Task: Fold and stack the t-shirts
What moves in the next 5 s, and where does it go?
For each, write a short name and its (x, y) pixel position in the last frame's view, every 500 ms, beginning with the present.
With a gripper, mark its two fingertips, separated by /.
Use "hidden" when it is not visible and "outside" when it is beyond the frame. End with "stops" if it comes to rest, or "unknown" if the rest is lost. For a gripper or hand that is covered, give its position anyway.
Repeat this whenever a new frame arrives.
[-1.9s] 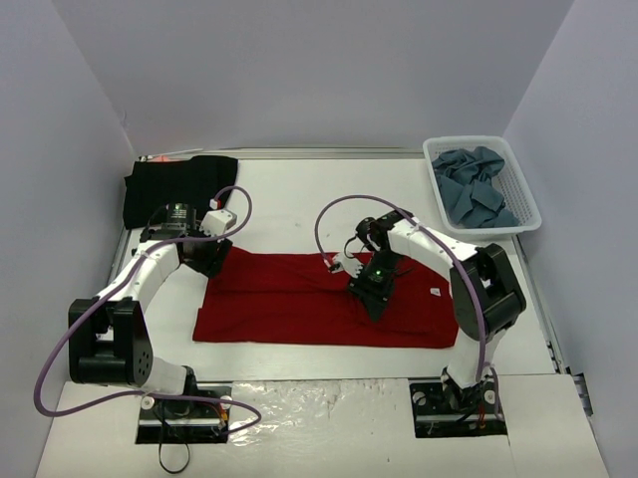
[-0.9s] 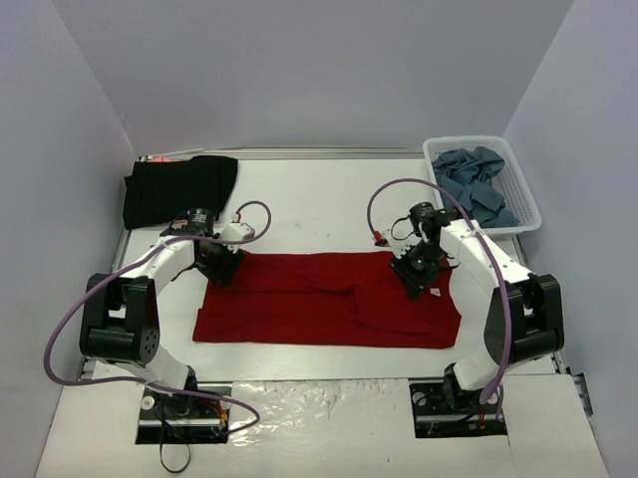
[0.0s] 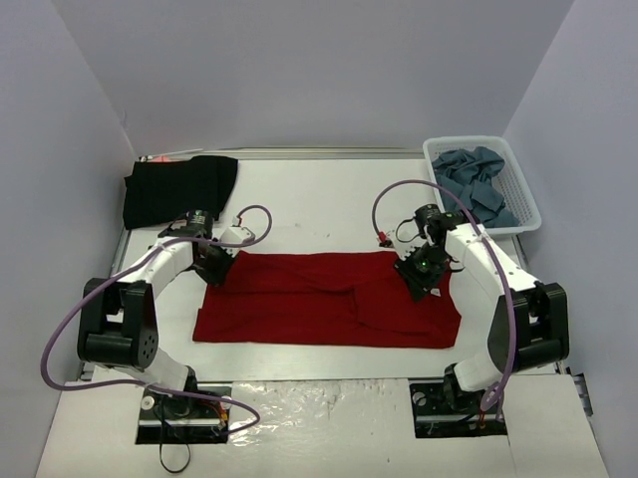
red t-shirt: (327, 300) (327, 300) (327, 300) (327, 300) (327, 300) (327, 300) (328, 288) (315, 263) (296, 264) stops
left gripper: (216, 286)/(232, 261) (213, 290)/(227, 268) (208, 295)/(221, 277) (208, 300)/(219, 289) (208, 292)/(215, 287) (207, 281)/(213, 277) (206, 272)/(211, 269) (211, 266)/(216, 263) (217, 265)/(222, 262) (225, 270)/(230, 267) (234, 286)/(240, 284)
right gripper: (396, 265)/(418, 301) (399, 265)/(421, 301) (401, 265)/(422, 301) (404, 269)/(424, 301) (406, 274)/(425, 304) (402, 271)/(420, 300) (402, 245)/(415, 267) (381, 197)/(389, 211) (343, 190)/(352, 201) (374, 181)/(382, 188) (407, 209)/(416, 221)

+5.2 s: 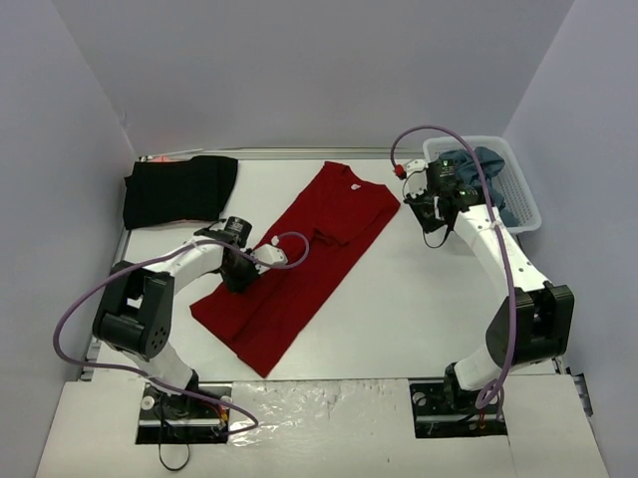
red t-shirt: (294, 265) (303, 267) (316, 272) (327, 284) (326, 286) (325, 287) (324, 283) (325, 262) (333, 239) stops
left gripper: (237, 292)/(243, 290) (252, 296)/(258, 294) (271, 305)/(277, 303) (296, 324)/(302, 322) (269, 305)/(275, 303) (240, 285)/(245, 282) (218, 271)/(223, 268) (209, 263)/(214, 260) (206, 261)/(211, 259) (200, 258)/(205, 256) (188, 256)/(193, 254)
right gripper: (418, 218)/(428, 232) (422, 216)/(432, 233) (419, 219)/(430, 237) (415, 223)/(425, 240) (392, 234)/(402, 250) (369, 245)/(378, 261) (355, 246)/(363, 260) (351, 226)/(357, 236) (349, 201)/(355, 211) (341, 214)/(348, 224) (311, 242)/(318, 252)

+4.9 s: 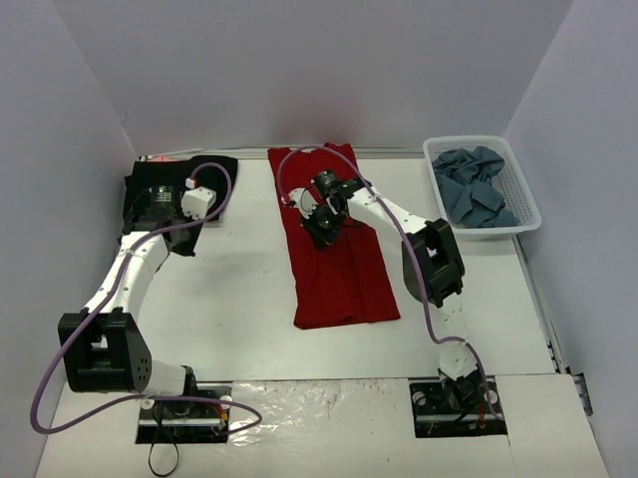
red t-shirt: (333, 239) (333, 239) (324, 229) (322, 227) (322, 227) (322, 227) (322, 227) (322, 227) (322, 227) (320, 228) (317, 229)
left gripper: (189, 256)/(194, 254) (185, 256)/(189, 254) (186, 258)/(191, 256) (187, 259)/(192, 256) (203, 268)/(220, 240) (237, 300)/(270, 278) (254, 307)/(292, 295) (264, 301)/(296, 291) (267, 291)/(282, 286) (266, 292)/(279, 289) (267, 297)/(276, 295)
right gripper: (314, 239)/(321, 249) (302, 252)/(309, 262) (304, 226)/(311, 235) (301, 215)/(319, 239) (349, 232)/(363, 265) (388, 241)/(405, 278) (409, 237)/(425, 277) (414, 235)/(429, 275) (415, 235)/(430, 275) (408, 251)/(429, 286) (380, 284)/(407, 307)

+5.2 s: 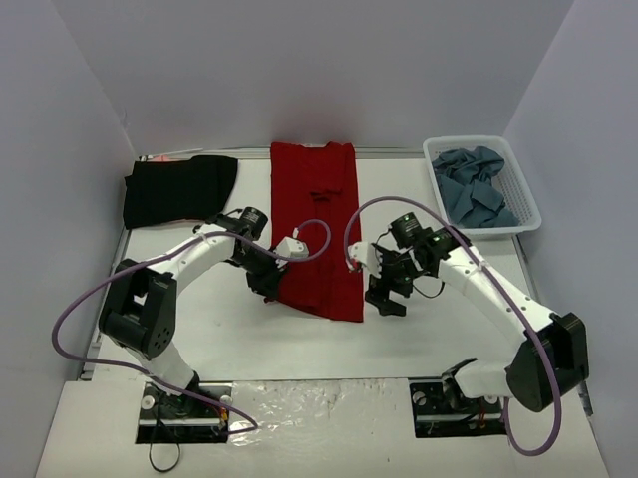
left gripper: (267, 300)/(274, 297) (269, 302)/(276, 299) (268, 300)/(275, 297) (267, 299)/(274, 296) (261, 295)/(268, 293) (258, 302)/(266, 300) (259, 285)/(266, 283) (261, 246)/(268, 242) (263, 234)/(274, 223) (265, 222)/(280, 204) (266, 215)/(284, 191)
right gripper: (367, 297)/(397, 316) (346, 314)/(375, 328) (338, 317)/(364, 328) (343, 312)/(357, 318) (355, 307)/(367, 311) (362, 303)/(373, 307) (364, 269)/(374, 274) (355, 237)/(363, 244) (347, 222)/(361, 234) (340, 207)/(359, 224) (335, 193)/(358, 215)

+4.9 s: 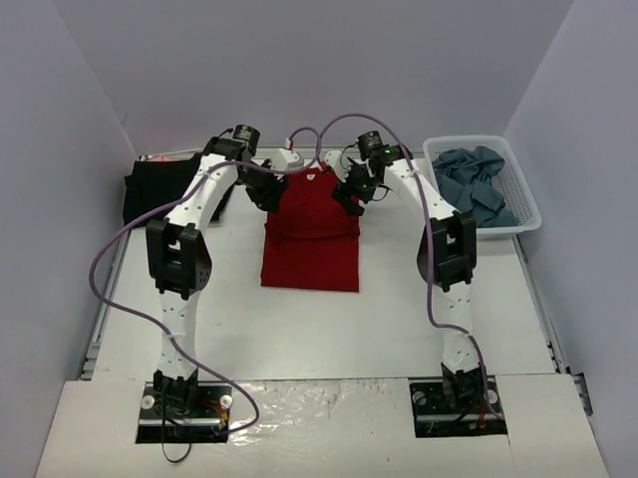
left gripper: (267, 211)/(285, 187) (242, 235)/(261, 214) (197, 246)/(216, 240) (194, 252)/(214, 248) (196, 257)/(216, 252) (238, 281)/(258, 274) (250, 294)/(269, 288) (253, 292)/(272, 286) (256, 289)/(272, 285) (262, 292)/(271, 290) (262, 292)/(271, 291)
right gripper: (334, 194)/(357, 215) (331, 203)/(352, 224) (313, 234)/(327, 250) (314, 231)/(324, 243) (321, 208)/(331, 217) (337, 231)/(365, 255) (365, 243)/(390, 274) (364, 249)/(388, 279) (357, 261)/(380, 291) (343, 281)/(364, 307) (345, 288)/(357, 301)

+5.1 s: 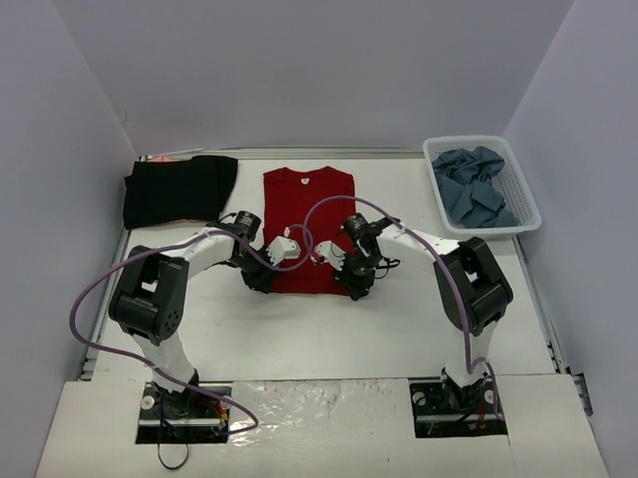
red t-shirt: (310, 232) (310, 245) (310, 259) (309, 269) (304, 266) (301, 260) stops
left gripper: (262, 292)/(271, 291) (256, 295)/(264, 293) (251, 299)/(258, 296) (248, 295)/(255, 292) (244, 271)/(251, 268) (245, 249)/(255, 236) (249, 234)/(266, 206) (222, 221)/(241, 201) (173, 238)/(192, 237) (167, 247)/(188, 247) (164, 247)/(185, 247)
right gripper: (345, 289)/(356, 300) (354, 287)/(364, 297) (364, 286)/(372, 294) (359, 264)/(367, 272) (349, 232)/(356, 239) (337, 210)/(350, 223) (324, 197)/(346, 218) (301, 213)/(331, 231) (252, 276)/(291, 281) (239, 294)/(278, 296) (231, 297)/(271, 298)

